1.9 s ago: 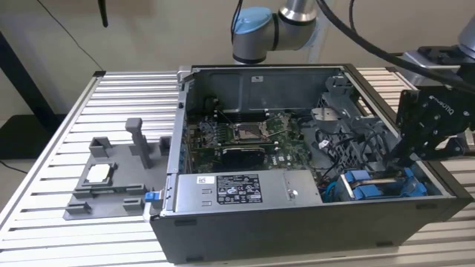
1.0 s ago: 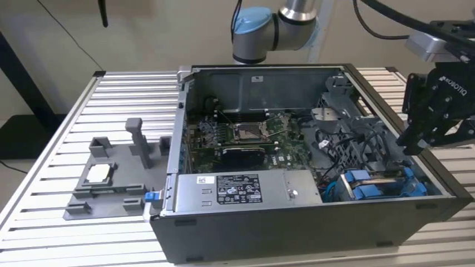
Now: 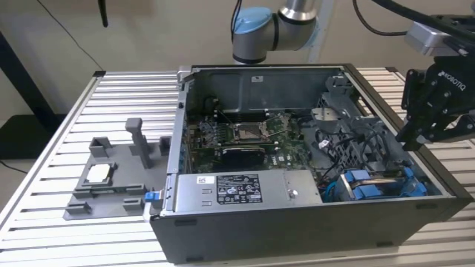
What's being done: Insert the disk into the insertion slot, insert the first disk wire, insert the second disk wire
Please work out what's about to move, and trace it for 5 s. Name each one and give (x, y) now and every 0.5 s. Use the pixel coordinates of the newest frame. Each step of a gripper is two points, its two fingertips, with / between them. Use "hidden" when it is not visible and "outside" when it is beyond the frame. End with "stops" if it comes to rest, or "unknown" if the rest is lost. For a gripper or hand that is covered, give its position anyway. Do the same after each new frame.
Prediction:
gripper: (399, 138)/(405, 146) (392, 130)/(398, 137) (387, 130)/(392, 137) (379, 130)/(384, 137) (371, 130)/(376, 138) (364, 131)/(369, 138) stops

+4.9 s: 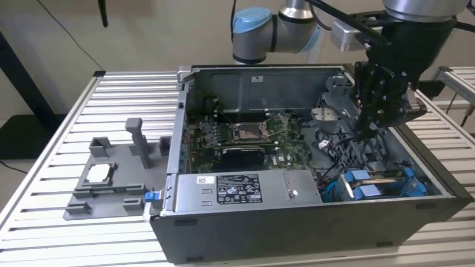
gripper: (361, 129)/(366, 137) (361, 130)/(366, 137) (359, 130)/(364, 137) (357, 131)/(362, 138) (355, 133)/(361, 140) (355, 134)/(360, 141) (353, 134)/(359, 141) stops

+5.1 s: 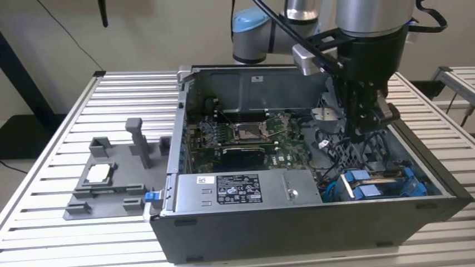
black disk wire: (339, 151) (342, 152) (342, 152) (342, 154) (343, 156) (344, 159) (345, 161) (346, 163) stops
gripper: (350, 135)/(356, 141) (352, 137)/(354, 140) (352, 137)/(354, 140) (352, 139)/(354, 142) (355, 145)/(357, 147) (358, 148)/(360, 151) (360, 149)/(362, 151) (362, 150)/(364, 153) (365, 152)/(367, 155) stops

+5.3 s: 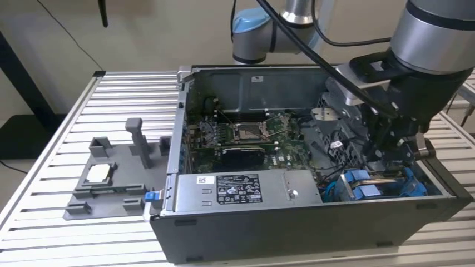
gripper: (369, 154)/(371, 158) (370, 156)/(372, 159) (372, 157)/(374, 160) (373, 158)/(375, 161) (375, 159)/(377, 162) (375, 160)/(377, 163) (377, 161)/(379, 165) stops

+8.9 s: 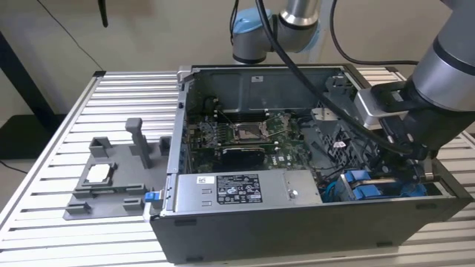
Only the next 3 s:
gripper: (376, 168)/(377, 172) (377, 163)/(381, 171) (381, 157)/(385, 165) (384, 153)/(388, 161) (382, 153)/(386, 161) (384, 157)/(388, 164) (388, 153)/(392, 161)

